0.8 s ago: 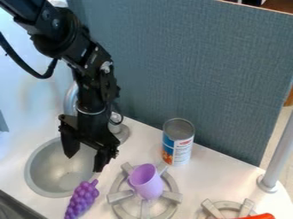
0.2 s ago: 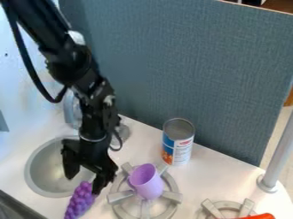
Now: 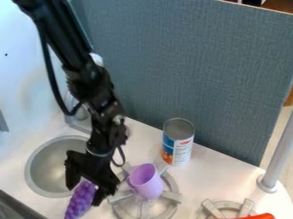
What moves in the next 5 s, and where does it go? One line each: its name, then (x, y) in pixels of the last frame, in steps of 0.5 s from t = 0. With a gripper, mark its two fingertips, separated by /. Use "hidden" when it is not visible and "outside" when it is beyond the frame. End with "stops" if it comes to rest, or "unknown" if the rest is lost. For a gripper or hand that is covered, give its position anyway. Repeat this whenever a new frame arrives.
purple toy grapes: (81, 200) (81, 200) (79, 202) (78, 202) (85, 191) (127, 200) (159, 217) hidden hidden hidden (176, 217)
black robot gripper: (70, 190)/(95, 205) (54, 200)/(80, 217) (57, 203)/(81, 217) (61, 203)/(82, 217) (71, 193)/(92, 206) (112, 200)/(135, 213) (146, 217)/(168, 217) (150, 217)/(172, 217) (148, 217)/(179, 217) (149, 198)/(177, 213) (164, 187)/(191, 212)

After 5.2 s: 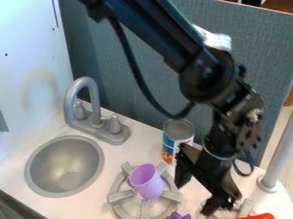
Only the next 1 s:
black robot gripper: (178, 188)/(205, 215) (193, 200)/(219, 217) (190, 198)/(215, 217)

